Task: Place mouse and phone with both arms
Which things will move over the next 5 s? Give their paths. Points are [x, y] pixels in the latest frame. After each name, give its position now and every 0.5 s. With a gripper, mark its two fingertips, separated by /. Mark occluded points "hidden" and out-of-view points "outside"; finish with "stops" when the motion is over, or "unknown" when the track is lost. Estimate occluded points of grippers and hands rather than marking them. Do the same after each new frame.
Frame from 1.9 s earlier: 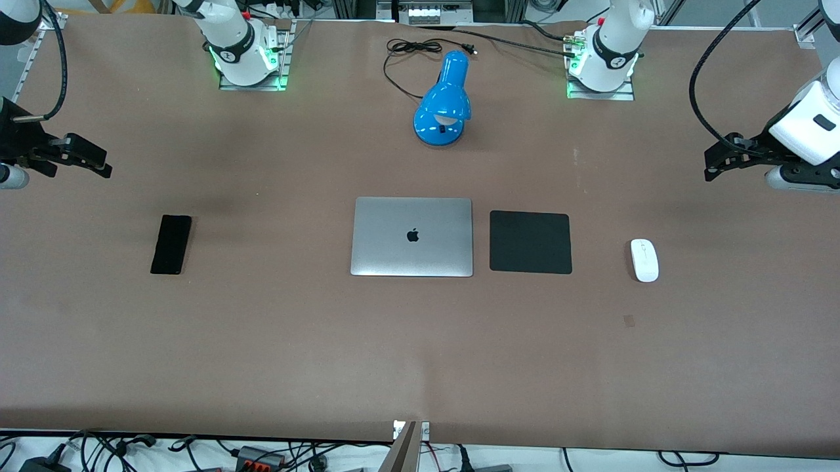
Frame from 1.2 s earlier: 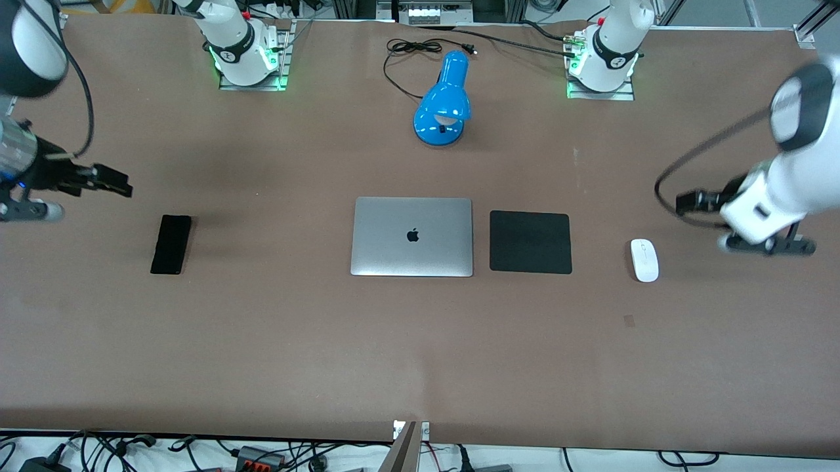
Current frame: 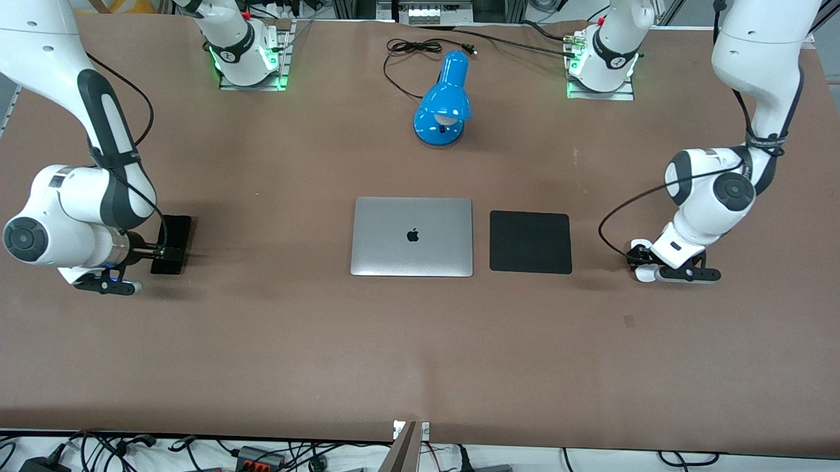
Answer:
black smartphone: [172, 244] [172, 244] [172, 244] [172, 244] [171, 245] [172, 247] [204, 250] [262, 248] [298, 245] [314, 242] [320, 240]
white computer mouse: [644, 260] [646, 260] [651, 262] [637, 254] [583, 249] hidden [541, 246] stops
robot's left gripper: [633, 268]/[669, 269] [633, 265]/[661, 266] [637, 268]/[660, 269] [644, 262]/[670, 264] [552, 250]/[577, 253] [538, 252]/[560, 253] [530, 251]/[552, 252] [529, 253]/[562, 253] [575, 259]/[614, 261] [630, 223]/[680, 228] [687, 184]/[737, 185]
robot's right gripper: [142, 249]/[177, 254] [149, 245]/[182, 251] [149, 242]/[181, 249] [151, 244]/[183, 251] [158, 245]/[184, 250] [158, 245]/[185, 250] [182, 252]/[210, 255] [248, 250]/[276, 253] [282, 247]/[308, 250] [298, 244]/[325, 245] [305, 242]/[332, 243]

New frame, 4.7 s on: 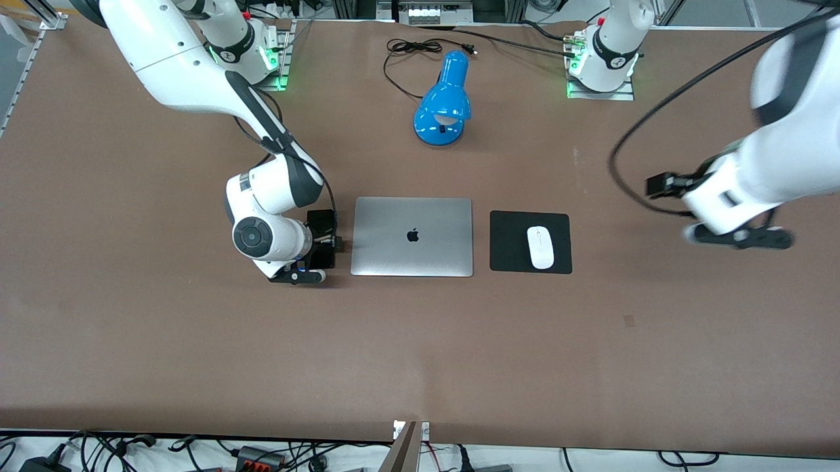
robot's left gripper: [653, 194]/[706, 198] [690, 185]/[739, 185] [685, 168]/[737, 173] [692, 172]/[742, 177] [696, 172]/[748, 178] stops
robot's right gripper: [305, 242]/[332, 243] [300, 245]/[332, 246] [257, 257]/[296, 259] [163, 265]/[209, 266] [23, 238]/[79, 238] [39, 214]/[93, 213] [61, 180]/[111, 179] [62, 176]/[112, 176] stops

